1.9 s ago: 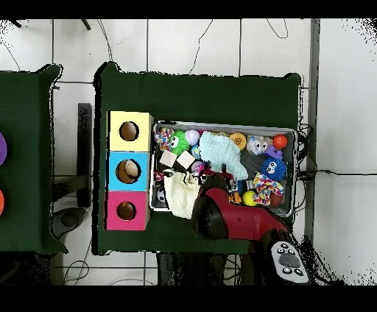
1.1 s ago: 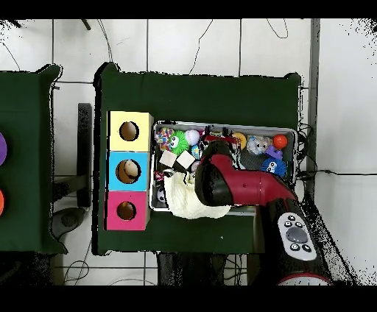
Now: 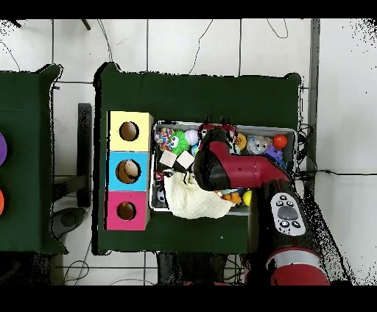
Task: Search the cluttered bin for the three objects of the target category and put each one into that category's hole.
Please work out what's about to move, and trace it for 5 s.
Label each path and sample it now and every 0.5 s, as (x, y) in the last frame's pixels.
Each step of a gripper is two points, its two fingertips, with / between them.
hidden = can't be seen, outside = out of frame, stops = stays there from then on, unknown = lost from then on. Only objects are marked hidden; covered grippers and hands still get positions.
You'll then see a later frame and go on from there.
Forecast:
gripper: (213, 117)/(225, 117) (216, 127)/(227, 128) (218, 134)/(230, 134) (218, 134)/(229, 134) (218, 133)/(229, 134) (219, 132)/(230, 132) (217, 131)/(228, 131) stops

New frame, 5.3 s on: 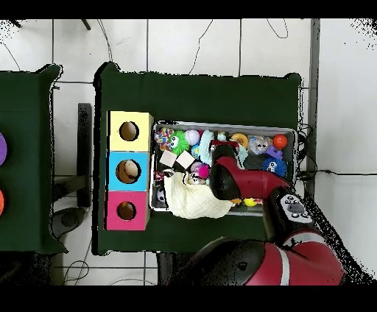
light blue cloth: (223, 154) (222, 156) (221, 160) (220, 167) (220, 169) (220, 170) (221, 169) (222, 167) stops
gripper: (220, 132)/(226, 133) (221, 136)/(228, 136) (222, 143)/(228, 144) (219, 154)/(225, 154) (218, 157)/(226, 158) (215, 158)/(226, 160) (218, 154)/(229, 156) (218, 150)/(230, 152) (209, 142)/(220, 144) (210, 140)/(220, 141) (214, 140)/(225, 140)

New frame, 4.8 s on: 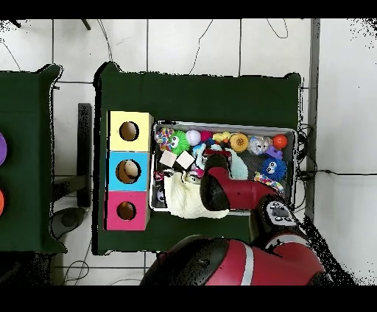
gripper: (212, 141)/(223, 141) (217, 140)/(228, 140) (220, 139)/(231, 140) (219, 139)/(230, 140) (220, 139)/(231, 140) (222, 133)/(234, 134) (224, 127)/(236, 128) stops

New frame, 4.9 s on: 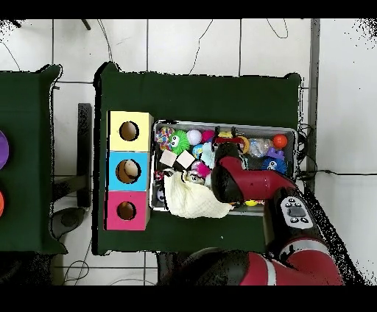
yellow plush duck keychain: (226, 137) (226, 137) (226, 137) (226, 137) (224, 137) (222, 136) (222, 136) (219, 136) (218, 135) (211, 134) (195, 136)
toy hamburger: (241, 145) (241, 145) (241, 145) hidden hidden (242, 154) stops
gripper: (223, 127)/(234, 127) (223, 127)/(234, 127) (225, 132)/(236, 132) (224, 139)/(235, 140) (220, 135)/(230, 135) (221, 132)/(224, 132) (222, 132)/(224, 132) (217, 135)/(220, 134) (218, 135)/(221, 135) (209, 133)/(212, 133) (191, 139)/(194, 139)

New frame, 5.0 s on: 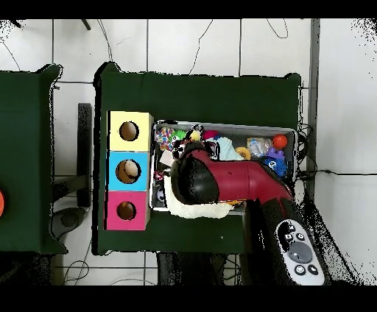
yellow plush duck keychain: (195, 136) (182, 148) (172, 161) (162, 175) (154, 186) (152, 192) (147, 195) (133, 202) (132, 206) (138, 204) (139, 202)
gripper: (191, 139)/(194, 139) (181, 150)/(184, 150) (171, 163)/(175, 163) (161, 179)/(164, 180) (155, 187)/(158, 188) (153, 195)/(156, 196) (148, 195)/(150, 196) (135, 202)/(137, 203) (136, 206)/(138, 207) (141, 203)/(144, 204) (141, 201)/(144, 203)

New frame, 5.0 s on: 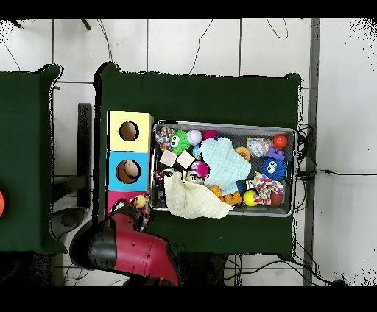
yellow plush duck keychain: (139, 202) (129, 205) (124, 207) (128, 207) (131, 207) (133, 212) (135, 216) (134, 215) stops
gripper: (142, 201)/(144, 203) (133, 203)/(136, 205) (126, 206)/(129, 207) (129, 206)/(132, 207) (134, 206)/(137, 207) (136, 209)/(138, 210) (138, 215)/(141, 217) (137, 214)/(140, 216) (137, 214)/(139, 215) stops

